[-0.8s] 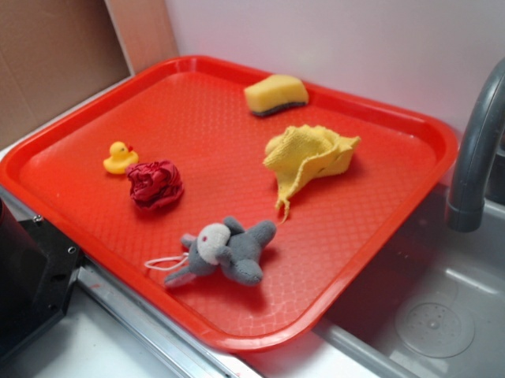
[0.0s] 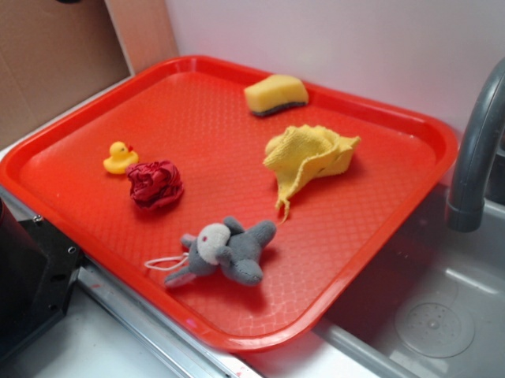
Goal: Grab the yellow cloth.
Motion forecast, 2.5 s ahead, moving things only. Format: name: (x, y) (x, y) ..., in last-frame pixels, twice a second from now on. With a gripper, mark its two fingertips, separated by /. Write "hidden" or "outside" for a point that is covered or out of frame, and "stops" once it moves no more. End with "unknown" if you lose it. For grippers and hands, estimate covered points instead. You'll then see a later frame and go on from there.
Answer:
yellow cloth: (308, 159) (308, 159) (308, 159) (308, 159) (289, 147) (269, 135)
robot's right gripper: outside (186, 32)/(216, 60) (266, 100)/(291, 132) (294, 152)/(314, 189) (303, 163)/(314, 182) (245, 109)/(257, 119)

